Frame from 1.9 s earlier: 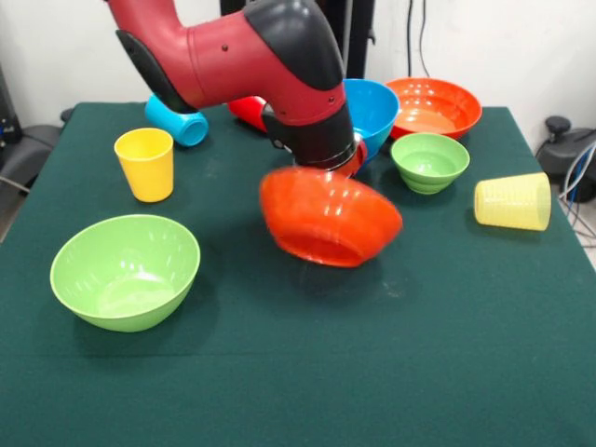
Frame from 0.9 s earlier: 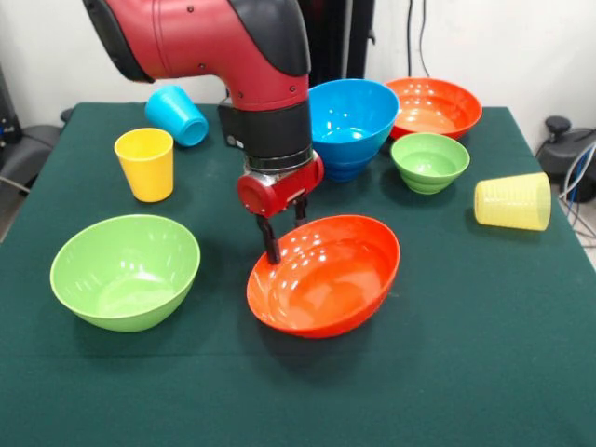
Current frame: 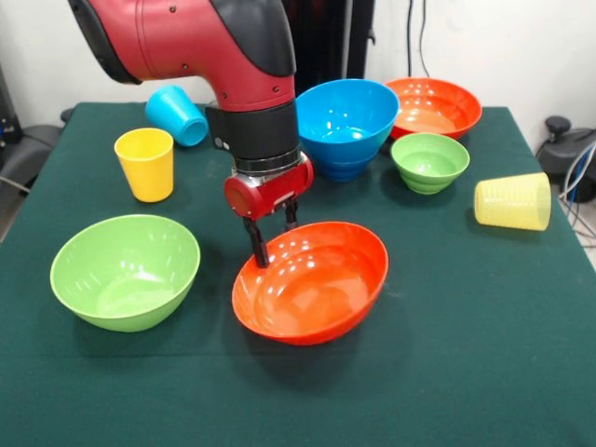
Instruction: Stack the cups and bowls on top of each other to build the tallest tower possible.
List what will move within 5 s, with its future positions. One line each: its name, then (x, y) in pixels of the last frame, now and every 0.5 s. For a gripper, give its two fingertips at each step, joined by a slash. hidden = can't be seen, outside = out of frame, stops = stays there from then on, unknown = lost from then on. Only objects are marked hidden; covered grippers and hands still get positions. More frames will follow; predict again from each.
orange bowl: (310, 283) (279, 281) (260, 282) (240, 276) (207, 235) (216, 183) (263, 153) (312, 123) (318, 102) (293, 95) (282, 91)
large green bowl: (126, 272) (126, 272) (126, 272) (114, 267) (88, 254) (83, 244) (95, 246) stops
robot gripper: (264, 266)/(293, 242) (269, 258)/(289, 241) (274, 254)/(288, 241) (265, 237)/(278, 225) (240, 182)/(251, 172) (246, 131)/(256, 122) (288, 100)/(296, 92) (329, 72)/(336, 64) (333, 53)/(341, 47) (311, 47)/(319, 40) (302, 43)/(310, 36)

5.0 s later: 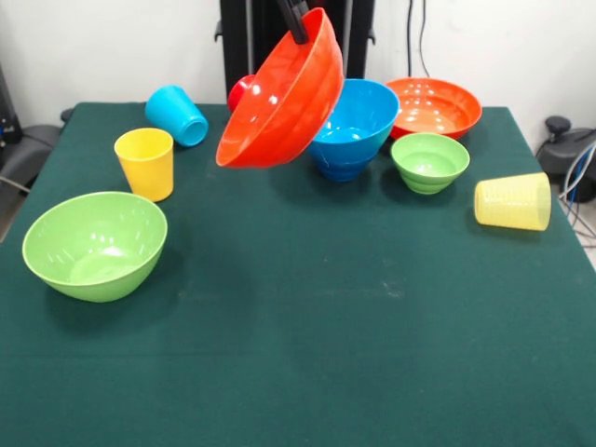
orange bowl: (282, 91) (284, 95) (278, 103) (269, 112) (270, 118) (272, 119) (276, 122) (269, 123) (250, 120) stops
robot gripper: (302, 43)/(310, 36) (302, 47)/(311, 40) (295, 55)/(304, 48) (285, 64)/(293, 58) (284, 71)/(292, 65) (286, 73)/(294, 66) (289, 75)/(297, 68) (282, 75)/(291, 69) (266, 73)/(275, 66) (259, 71)/(268, 64) (261, 72)/(270, 65)

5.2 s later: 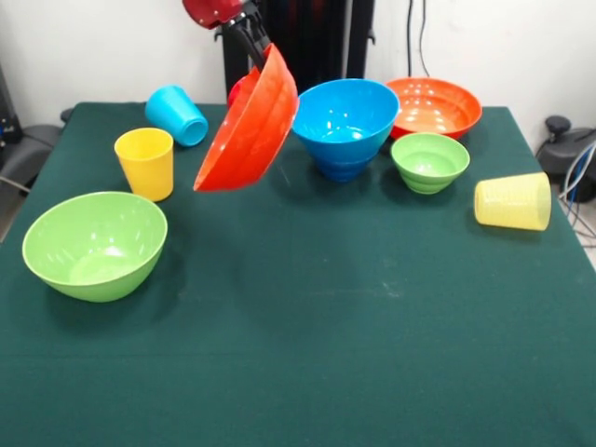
orange bowl: (250, 121) (297, 139) (321, 132) (302, 101) (285, 65) (353, 98) (309, 106) (297, 104) (332, 92) (362, 79) (364, 74)
robot gripper: (264, 74)/(272, 67) (312, 91)/(319, 83) (339, 88)/(346, 80) (323, 63)/(331, 57) (297, 38)/(304, 33) (341, 64)/(345, 57) (320, 71)/(326, 64) (318, 68)/(324, 61) (350, 54)/(355, 49) (372, 43)/(377, 37) (371, 38)/(376, 33)

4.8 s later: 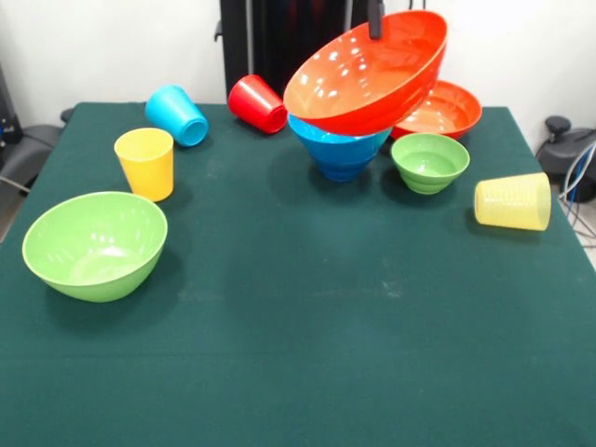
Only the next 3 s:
orange bowl: (367, 74) (356, 74) (359, 79) (372, 68) (367, 42) (386, 20) (415, 13)
robot gripper: (375, 38)/(380, 33) (362, 38)/(367, 33) (356, 45)/(359, 39) (361, 34)/(364, 28) outside outside outside

